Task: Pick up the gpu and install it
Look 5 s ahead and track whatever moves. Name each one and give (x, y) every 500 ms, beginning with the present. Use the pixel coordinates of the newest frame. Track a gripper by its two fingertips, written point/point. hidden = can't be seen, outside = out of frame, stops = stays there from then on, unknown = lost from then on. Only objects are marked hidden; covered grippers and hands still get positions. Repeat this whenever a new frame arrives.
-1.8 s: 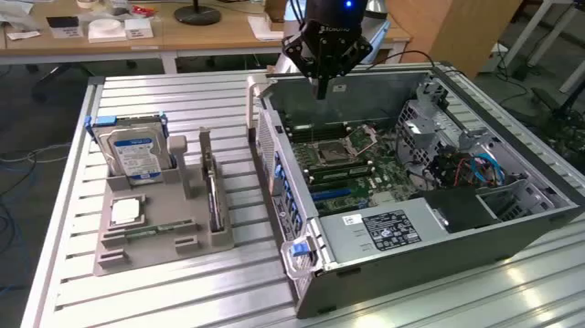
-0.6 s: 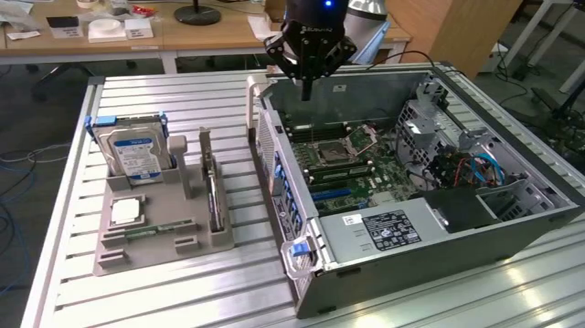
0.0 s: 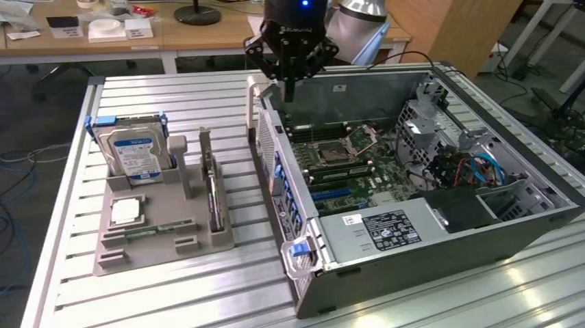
gripper: (289, 99)/(289, 99) (275, 101)/(274, 101) (260, 102)/(260, 102) (245, 103)/(244, 103) (229, 104)/(229, 104) (214, 106)/(213, 106) (199, 107)/(198, 107) (199, 107)/(198, 107) (199, 107)/(198, 107) (199, 107)/(198, 107) (203, 107)/(193, 108)

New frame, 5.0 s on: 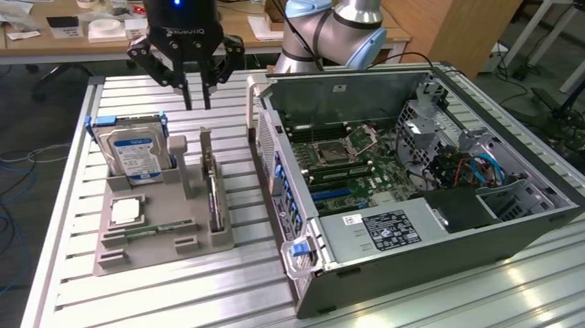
gripper: (203, 107)/(193, 108) (211, 106)/(186, 107) (217, 104)/(179, 106) (222, 103)/(173, 106) (221, 106)/(172, 109) (221, 108)/(172, 112) (221, 111)/(173, 115) (221, 113)/(173, 117) (221, 115)/(173, 119) stops

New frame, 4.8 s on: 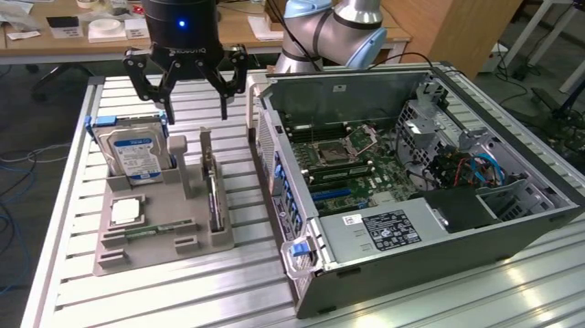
gripper: (222, 117)/(174, 121) (222, 119)/(174, 123) (222, 120)/(174, 124) (222, 120)/(175, 125) (222, 122)/(175, 126) (222, 125)/(175, 129) (223, 132)/(176, 136) (224, 138)/(177, 142) (224, 142)/(178, 147) (225, 148)/(180, 153) (226, 156)/(181, 161)

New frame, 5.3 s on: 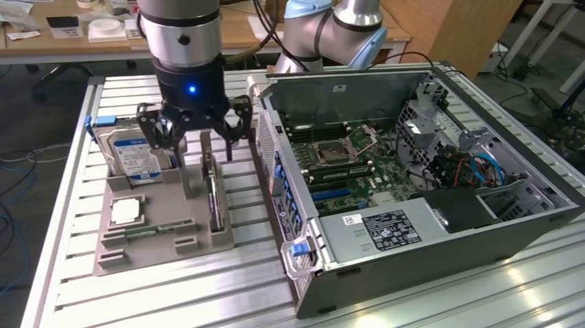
gripper: (226, 158)/(182, 163) (228, 162)/(184, 167) (231, 165)/(188, 171) (231, 169)/(189, 175) (231, 173)/(189, 179) (232, 176)/(190, 183) (232, 179)/(191, 185) (231, 181)/(191, 187) (230, 184)/(190, 190) (230, 186)/(191, 192) (230, 189)/(191, 195)

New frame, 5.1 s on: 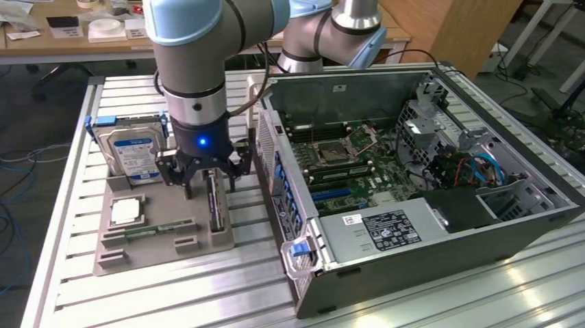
gripper: (230, 190)/(191, 196) (230, 192)/(192, 198) (230, 195)/(192, 201) (230, 196)/(193, 202) (228, 197)/(195, 202) (227, 197)/(196, 202) (226, 198)/(197, 202) (222, 199)/(201, 202) (221, 199)/(203, 202) stops

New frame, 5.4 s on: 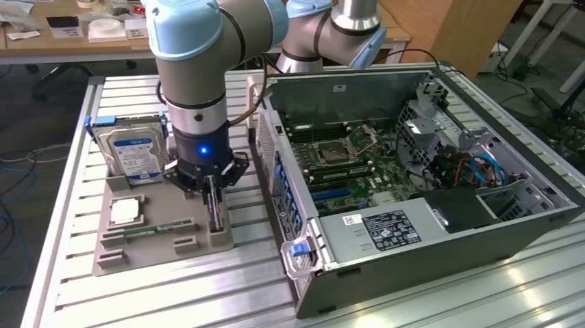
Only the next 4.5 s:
graphics card: (211, 184) (211, 184) (211, 184) (211, 181) (210, 178) (210, 172) (209, 167) (207, 161) (207, 154) (206, 145)
gripper: (217, 200)/(207, 201) (217, 200)/(207, 201) (217, 200)/(207, 201) (217, 199)/(206, 200) (217, 195)/(206, 196) (216, 190)/(205, 192) (216, 185)/(204, 186) (215, 179)/(203, 181) (214, 173)/(202, 174) (213, 166)/(201, 167)

